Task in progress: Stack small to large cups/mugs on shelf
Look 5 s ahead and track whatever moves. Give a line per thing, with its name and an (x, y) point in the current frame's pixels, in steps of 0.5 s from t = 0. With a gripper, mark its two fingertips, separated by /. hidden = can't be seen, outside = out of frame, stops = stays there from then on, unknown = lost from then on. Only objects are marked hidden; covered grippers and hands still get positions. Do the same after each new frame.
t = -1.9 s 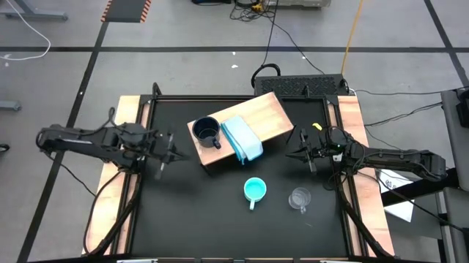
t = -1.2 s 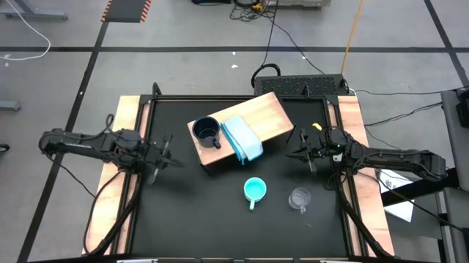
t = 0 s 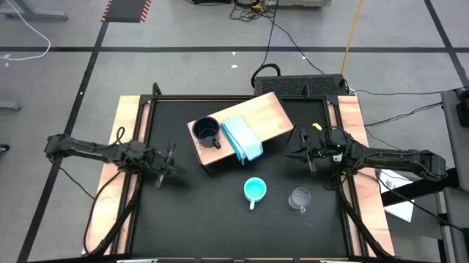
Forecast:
right gripper: (285, 154)/(286, 156) (286, 156)/(287, 157) (288, 157)/(288, 159) (283, 163)/(284, 164) (276, 171)/(276, 172) (271, 173)/(271, 174) (262, 182)/(263, 184) (260, 184)/(262, 186) stops

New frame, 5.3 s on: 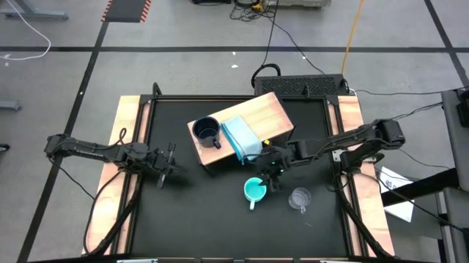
teal mug: (255, 191) (255, 191) (255, 191) (256, 191) (258, 194) (257, 193) (259, 191) (265, 191) (269, 191) (270, 189) (270, 185)
right gripper: (258, 184)/(259, 186) (254, 182)/(258, 186) (251, 179)/(257, 186) (250, 179)/(255, 185) (252, 181)/(254, 183) (252, 180)/(253, 181) (254, 177)/(255, 179) (261, 177)/(262, 178) (267, 177)/(268, 179) (268, 175)/(270, 177) (268, 170)/(269, 172)

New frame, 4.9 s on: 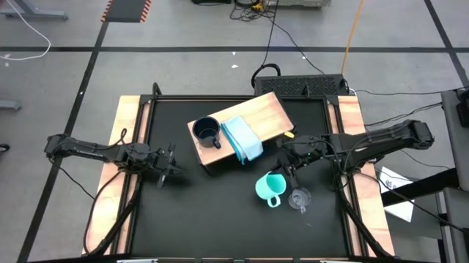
teal mug: (270, 187) (269, 175) (267, 175) (263, 167) (259, 158) (256, 150) (255, 144) (254, 139) (252, 126) (248, 122) (246, 123)
right gripper: (268, 172)/(270, 175) (267, 161)/(268, 163) (263, 163)/(265, 164) (260, 154)/(261, 156) (256, 145)/(258, 147) (253, 137)/(254, 138) (252, 130)/(254, 132) (251, 124)/(253, 125) (251, 112)/(253, 113) (245, 109)/(247, 111) (243, 110)/(244, 112)

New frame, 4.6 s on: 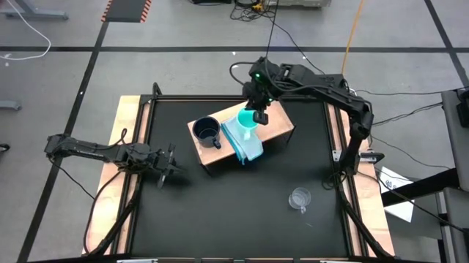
right gripper: (244, 108)/(245, 110) (242, 111)/(244, 113) (242, 118)/(243, 119) (240, 118)/(242, 120) (239, 117)/(240, 119) (237, 117)/(239, 119) (236, 118)/(239, 121) (236, 118)/(239, 122) (235, 118)/(240, 122) (238, 114)/(241, 119) (243, 111)/(245, 117)

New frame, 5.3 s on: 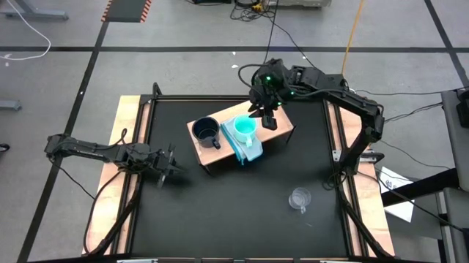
right gripper: (248, 111)/(249, 117) (254, 110)/(255, 113) (262, 116)/(263, 118) (274, 122)/(274, 124) (283, 132)/(284, 134) (285, 136)/(286, 138) (289, 144)/(290, 146) (292, 154)/(293, 155) (294, 159)/(294, 160) (295, 159)/(296, 161) (295, 164)/(296, 165)

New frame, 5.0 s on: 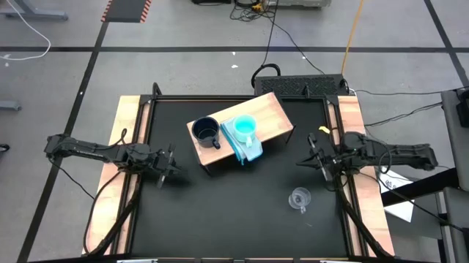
right gripper: (295, 164)/(296, 165) (294, 168)/(295, 170) (295, 172)/(296, 174) (299, 177)/(300, 178) (302, 181)/(304, 183) (305, 185)/(306, 186) (305, 187)/(306, 188) (304, 188)/(306, 190) (303, 189)/(305, 191) (298, 191)/(299, 193) (294, 191)/(297, 193)

